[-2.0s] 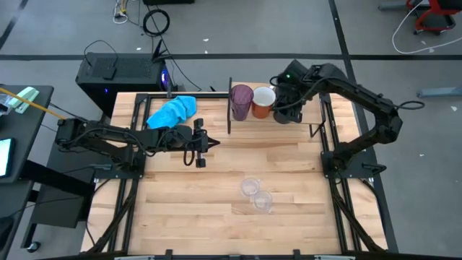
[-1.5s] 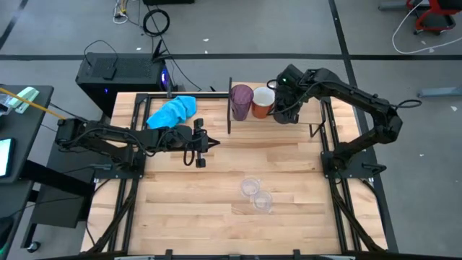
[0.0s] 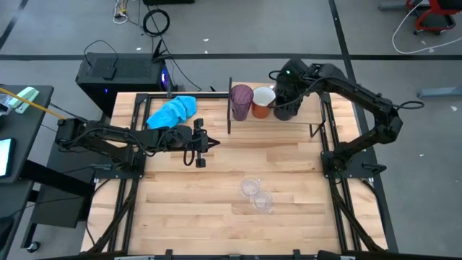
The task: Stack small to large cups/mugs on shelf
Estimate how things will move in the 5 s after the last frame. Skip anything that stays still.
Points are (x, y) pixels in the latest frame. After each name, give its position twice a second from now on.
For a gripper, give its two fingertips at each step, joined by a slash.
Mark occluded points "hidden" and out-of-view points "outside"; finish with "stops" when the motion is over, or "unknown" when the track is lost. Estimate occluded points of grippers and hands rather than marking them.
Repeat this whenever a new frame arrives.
robot's right gripper: (284, 98)/(285, 93) (284, 100)/(285, 95) (281, 106)/(282, 101) (268, 136)/(268, 131) (263, 174)/(262, 168) (264, 195)/(265, 190) (255, 196)/(255, 191) (248, 198)/(247, 192) (248, 198)/(248, 192) (248, 196)/(248, 192) (251, 186)/(251, 185)

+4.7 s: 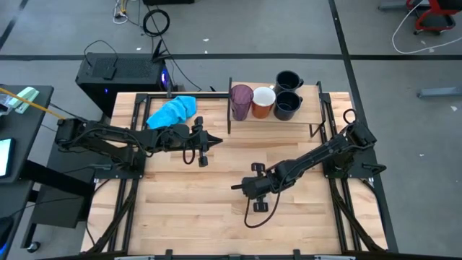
clear plastic cup: hidden hidden hidden hidden (289, 116) (297, 100) (304, 89) (306, 89) (307, 92) stops
robot's right gripper: (249, 192)/(249, 190) (260, 180)/(260, 180) (282, 160)/(282, 160) (288, 145)/(288, 145) (294, 122)/(295, 122) (304, 99)/(305, 98) (311, 88)/(312, 88) (311, 87)/(311, 87) (306, 92)/(307, 92) stops

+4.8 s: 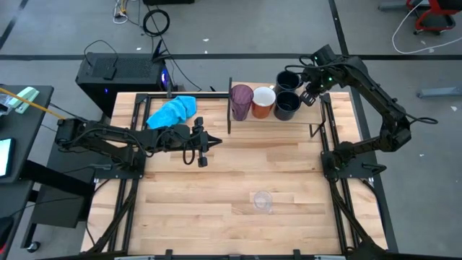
robot's left gripper: (222, 141)/(222, 142) (222, 141)/(222, 142) (222, 141)/(222, 142) (222, 141)/(222, 142) (221, 142)/(221, 143) (217, 145)/(217, 146) (216, 146)/(216, 147) (213, 145)/(213, 146) stops
robot's right gripper: (306, 92)/(307, 91) (305, 94)/(306, 92) (312, 91)/(315, 88) (312, 93)/(315, 90) (302, 107)/(304, 104) (279, 143)/(280, 140) (265, 179)/(265, 175) (254, 205)/(256, 198) (259, 220)/(258, 212) (269, 226)/(269, 218) (269, 225)/(270, 217)

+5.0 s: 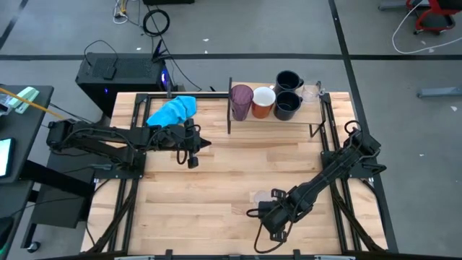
clear plastic cup: (263, 201) (263, 196) (266, 190) (264, 189) (263, 190) (263, 190) (263, 188) hidden hidden (305, 116) hidden
robot's right gripper: (269, 225)/(270, 217) (274, 210)/(275, 202) (275, 189)/(276, 182) (273, 196)/(272, 188) (271, 197)/(269, 190) (269, 196)/(268, 191) (268, 193)/(268, 191) (282, 176)/(282, 176) (293, 155)/(293, 155) (303, 137)/(303, 137) (306, 124)/(306, 124)

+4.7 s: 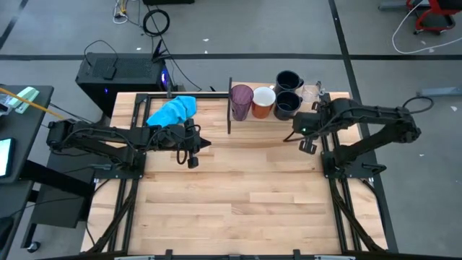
clear plastic cup: (305, 116) hidden hidden hidden hidden hidden hidden hidden (310, 108) stops
robot's right gripper: (304, 131)/(304, 131) (308, 120)/(309, 119) (309, 118)/(309, 118) (308, 117)/(308, 116) (305, 118)/(306, 114) (308, 112)/(310, 108) (310, 113)/(312, 110) (310, 125)/(312, 123) (316, 125)/(317, 124) (321, 117)/(322, 117) (324, 112)/(325, 112)

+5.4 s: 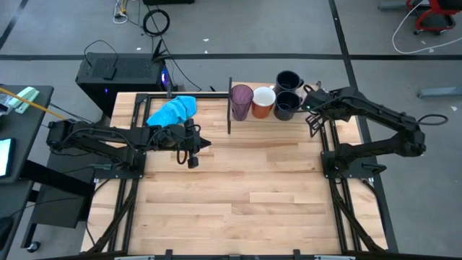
robot's left gripper: (211, 143)/(211, 144) (211, 143)/(211, 144) (211, 143)/(211, 144) (210, 141)/(210, 142) (212, 144)/(212, 145) (214, 142)/(215, 142) (203, 136)/(203, 136) (192, 138)/(192, 138) (186, 138)/(186, 138) (184, 142)/(184, 143) (184, 142)/(184, 143)
robot's right gripper: (326, 109)/(326, 109) (326, 108)/(326, 108) (326, 111)/(326, 111) (316, 123)/(316, 123) (292, 133)/(292, 133) (287, 140)/(287, 140) (286, 150)/(286, 149) stops

